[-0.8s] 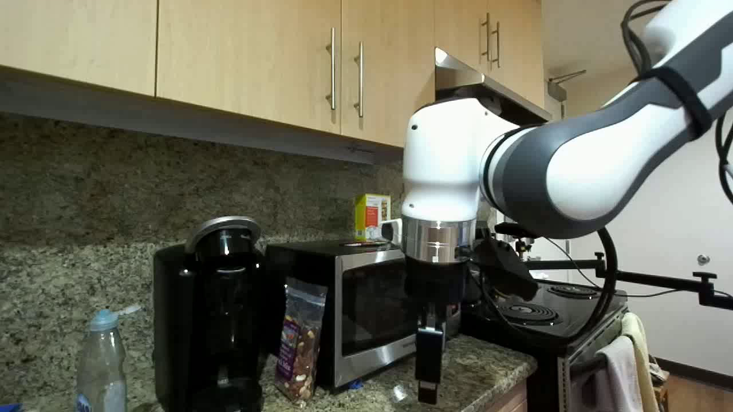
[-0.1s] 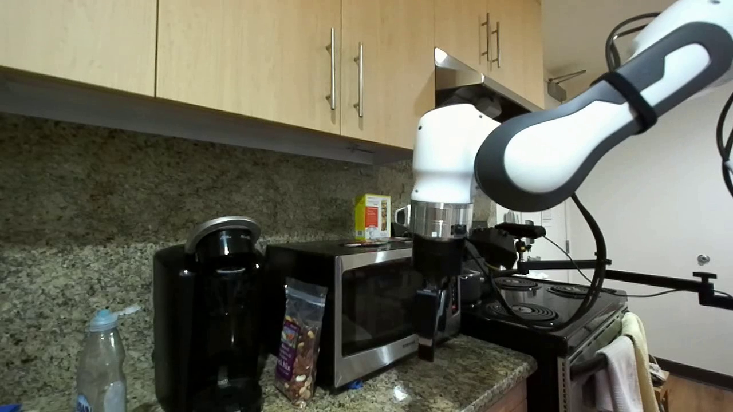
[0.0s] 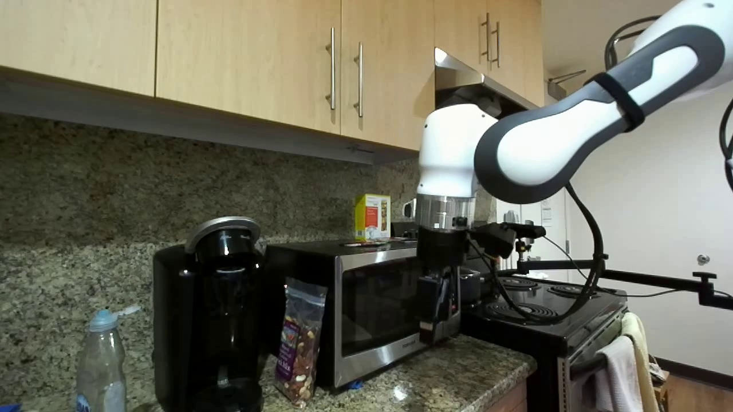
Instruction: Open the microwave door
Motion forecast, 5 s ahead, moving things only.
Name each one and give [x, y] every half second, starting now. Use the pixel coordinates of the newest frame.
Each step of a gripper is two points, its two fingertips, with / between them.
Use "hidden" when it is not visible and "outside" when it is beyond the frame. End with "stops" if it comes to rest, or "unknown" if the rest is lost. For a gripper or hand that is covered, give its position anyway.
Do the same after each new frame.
black robot gripper: [426, 342]/[442, 334] [436, 290]/[460, 293] [439, 274]/[466, 278] [440, 267]/[468, 271] [442, 260]/[471, 263] [443, 254]/[472, 257] [440, 259]/[464, 259] [438, 263]/[456, 262] [438, 265]/[450, 263] [442, 264]/[447, 263] [459, 266]/[463, 266]

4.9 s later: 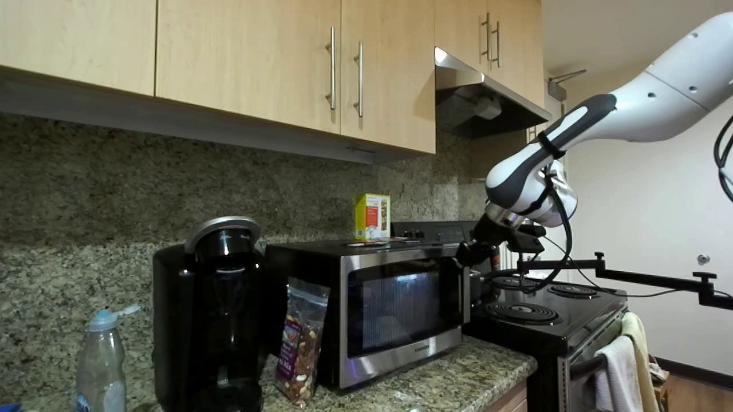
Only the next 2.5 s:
black robot gripper: [457, 265]/[462, 265] [470, 269]/[476, 269] [476, 271]/[492, 276] [481, 272]/[510, 284] [512, 271]/[538, 269] [518, 261]/[541, 258]

